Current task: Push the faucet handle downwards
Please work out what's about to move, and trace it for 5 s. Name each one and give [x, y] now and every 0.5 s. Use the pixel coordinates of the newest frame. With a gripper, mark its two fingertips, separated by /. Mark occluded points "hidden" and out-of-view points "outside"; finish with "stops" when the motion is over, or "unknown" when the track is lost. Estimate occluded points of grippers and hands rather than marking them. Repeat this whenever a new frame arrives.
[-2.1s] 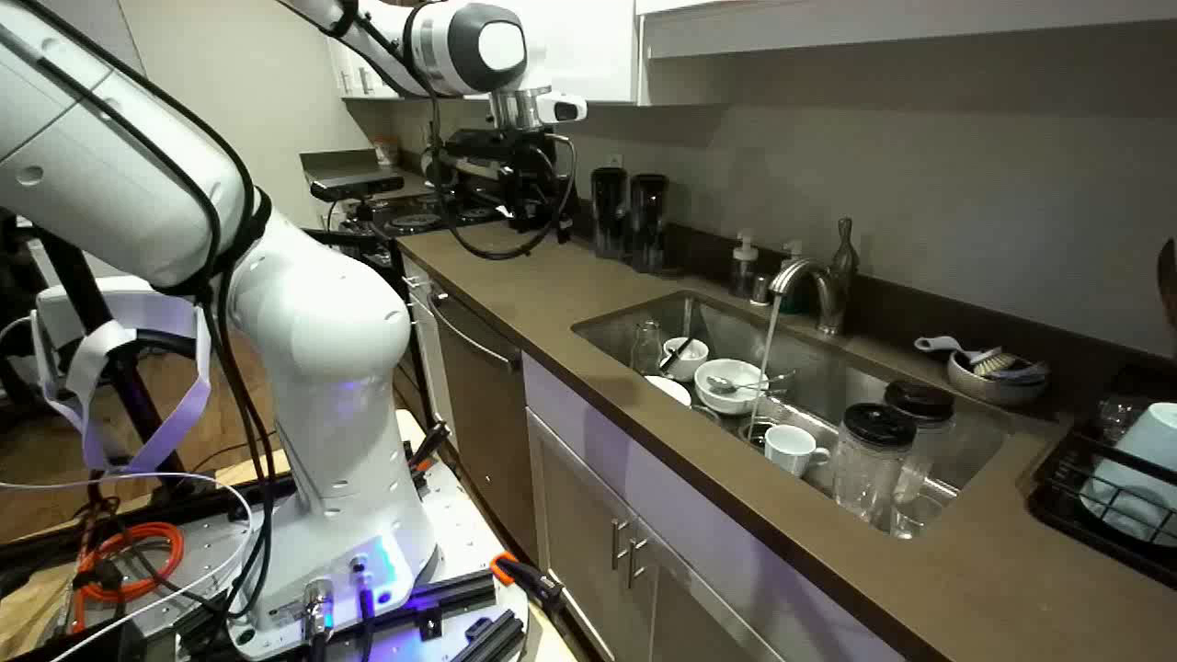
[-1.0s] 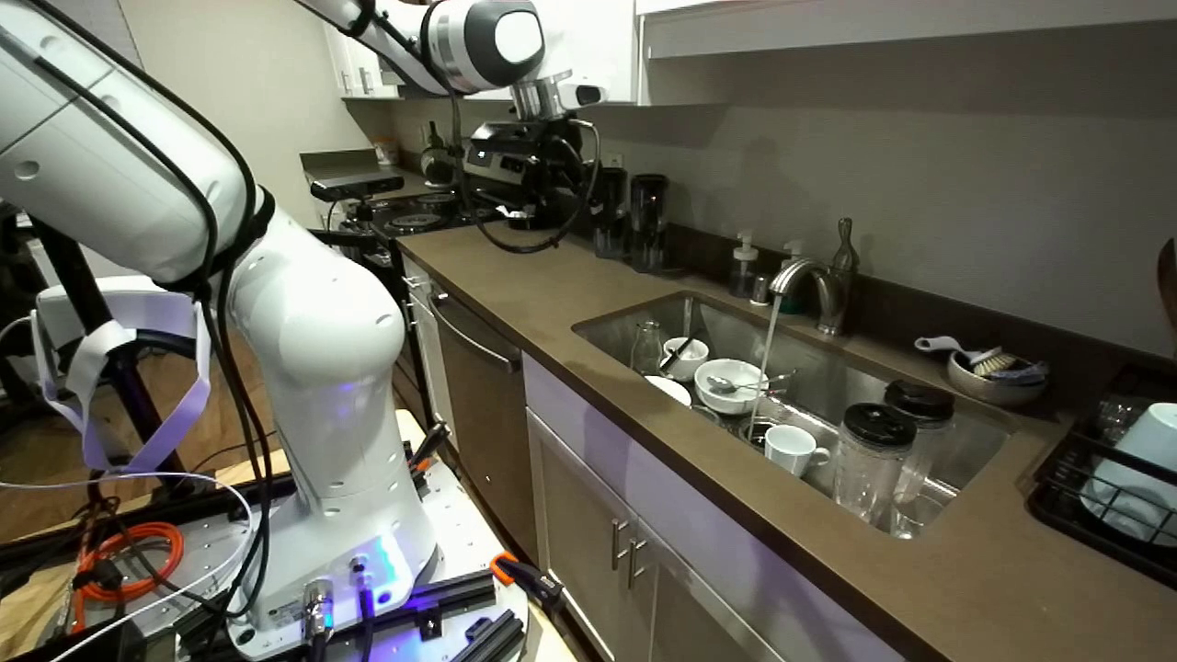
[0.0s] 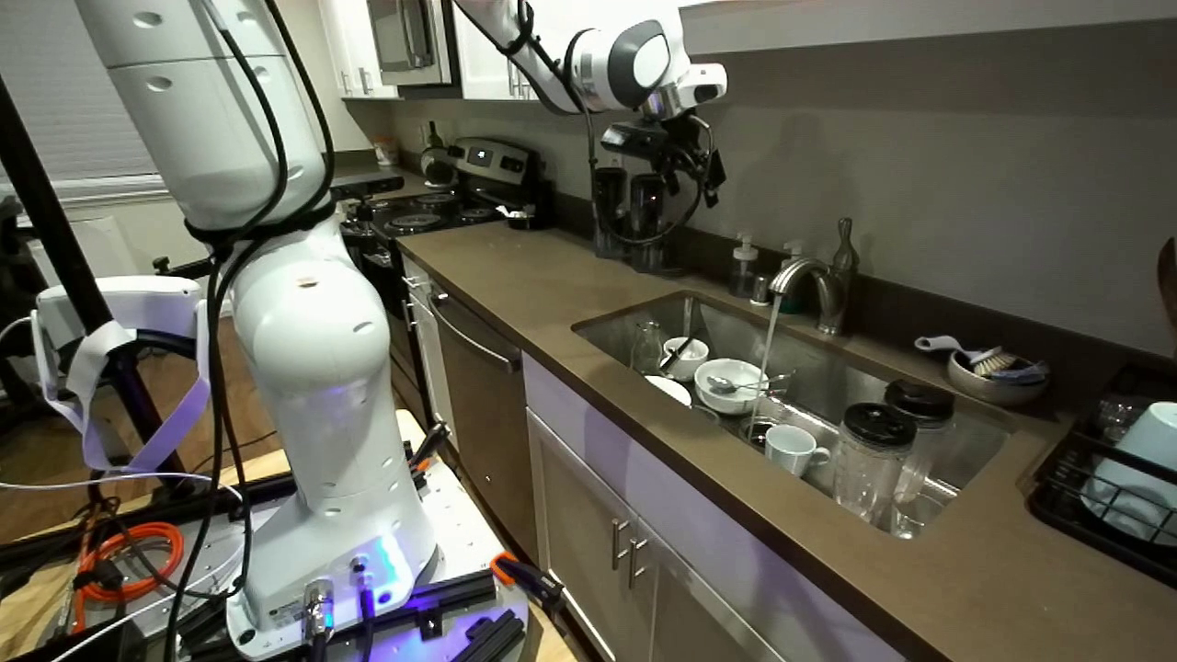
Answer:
gripper: [712, 205]/[678, 194] [733, 205]/[703, 189] [808, 180]/[774, 165] [812, 178]/[780, 165] [822, 179]/[790, 166] [847, 176]/[815, 162] [845, 201]/[814, 186] [856, 196]/[837, 187] [852, 199]/[849, 197] [857, 209]/[856, 208] [848, 212]/[847, 211]

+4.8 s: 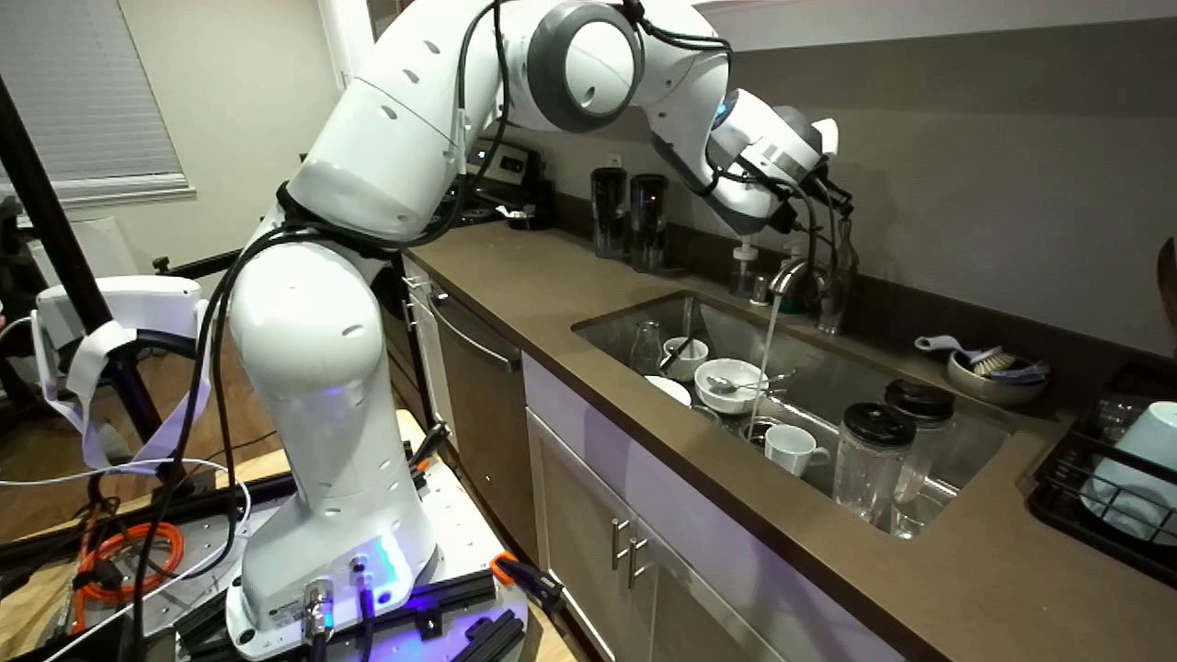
gripper: [851, 212]/[849, 211] [849, 213]/[847, 212] [849, 213]/[848, 213] [845, 228]/[843, 227] [848, 247]/[847, 246] [870, 211]/[868, 210] [861, 204]/[859, 203] [851, 213]/[849, 212] [847, 213]/[845, 213] [830, 235]/[829, 235] [863, 217]/[861, 217]

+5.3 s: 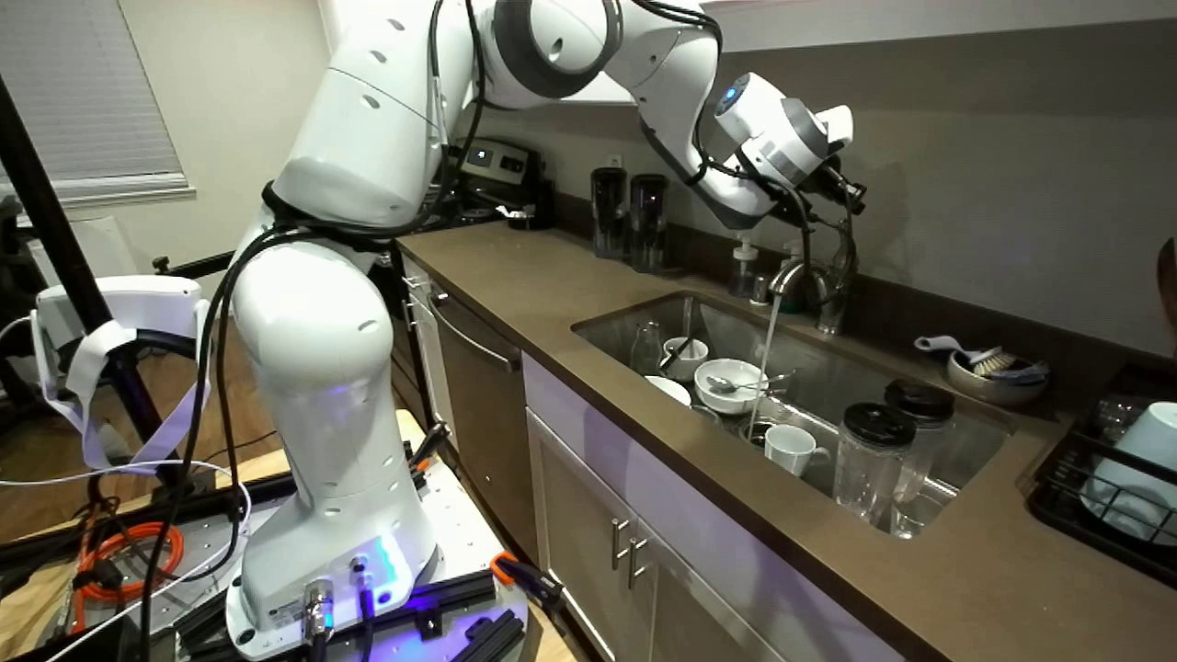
gripper: [863, 210]/[861, 210] [866, 211]/[864, 211] [862, 203]/[861, 203] [849, 207]/[848, 206] [845, 213]/[844, 213] [843, 215]/[841, 214] [839, 232]/[837, 232] [865, 218]/[863, 217] stops

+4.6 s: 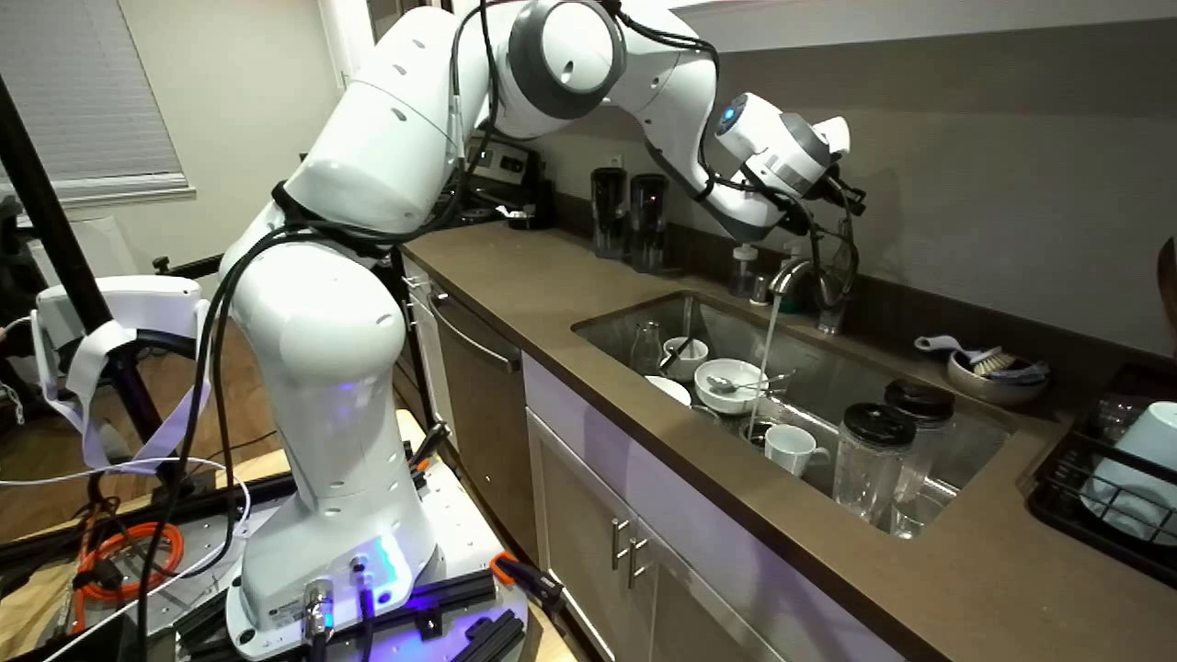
gripper: [862, 211]/[861, 211] [856, 216]/[855, 215] [857, 216]/[855, 216] [856, 218]/[854, 218] [851, 227]/[849, 226] [854, 230]/[852, 229] [859, 232]/[857, 232] [840, 240]/[838, 240] [823, 252]/[816, 248] [811, 252]/[791, 241] [794, 248]/[760, 237]

